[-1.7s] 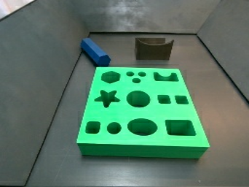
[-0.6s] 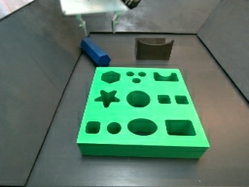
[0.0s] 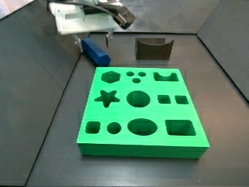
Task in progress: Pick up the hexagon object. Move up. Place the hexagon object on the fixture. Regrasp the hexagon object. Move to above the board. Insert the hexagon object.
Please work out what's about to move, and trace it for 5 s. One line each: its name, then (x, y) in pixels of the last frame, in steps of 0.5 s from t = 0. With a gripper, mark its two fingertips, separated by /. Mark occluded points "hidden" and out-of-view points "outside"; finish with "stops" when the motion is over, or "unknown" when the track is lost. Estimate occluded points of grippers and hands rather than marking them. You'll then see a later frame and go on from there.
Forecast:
blue hexagonal peg: (95, 52) (94, 53) (92, 53) (91, 50) (90, 46) (89, 38) (88, 25) (87, 11) (90, 3) (98, 2) (110, 1)
gripper: (107, 48)/(85, 51) (104, 57)/(82, 61) (98, 59)/(89, 61) (98, 58)/(88, 61) (98, 55)/(88, 57) (97, 44)/(87, 47) (97, 34)/(85, 36) (95, 19)/(83, 21) (94, 5)/(82, 7) (106, 3)/(93, 4) (119, 2)/(106, 2)

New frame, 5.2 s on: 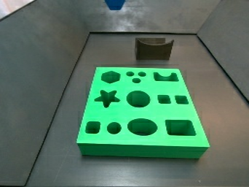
blue hexagonal peg: (115, 1) (129, 1) (137, 0) (143, 2) (152, 2) (155, 12) (156, 27) (156, 35) (156, 36) stops
gripper: (123, 1)/(110, 2) (134, 3)/(122, 3) (143, 4)/(131, 5) (153, 5)/(140, 5) (162, 5)/(150, 5) (162, 17)/(151, 17) (161, 36)/(150, 36) (161, 43)/(151, 42) (169, 40)/(145, 39) (172, 23)/(147, 21) (178, 8)/(151, 5)

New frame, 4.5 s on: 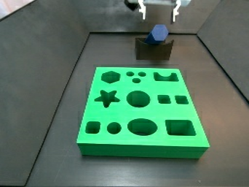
gripper: (172, 23)/(147, 21) (178, 8)/(151, 5) outside outside outside outside outside outside (174, 14)/(147, 13) (170, 32)/(145, 32) (164, 38)/(153, 38)

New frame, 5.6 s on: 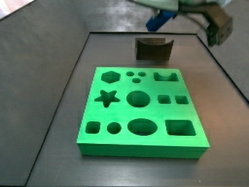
blue hexagonal peg: (161, 17) (163, 2) hidden hidden hidden hidden (118, 5) (112, 18) (111, 23) (109, 45) (110, 48)
gripper: (170, 18)/(158, 17) outside outside outside outside outside outside outside (120, 6)/(101, 1) (118, 38)/(102, 33) (118, 41)/(103, 36)

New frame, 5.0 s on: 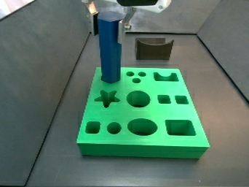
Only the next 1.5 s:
blue hexagonal peg: (110, 48) (109, 45) (108, 48) (111, 61)
green board with shaped holes: (141, 112) (141, 112) (142, 113) (146, 116)
gripper: (118, 41)/(103, 36) (118, 38)/(103, 33) (114, 41)/(100, 36) (119, 53)/(105, 48)

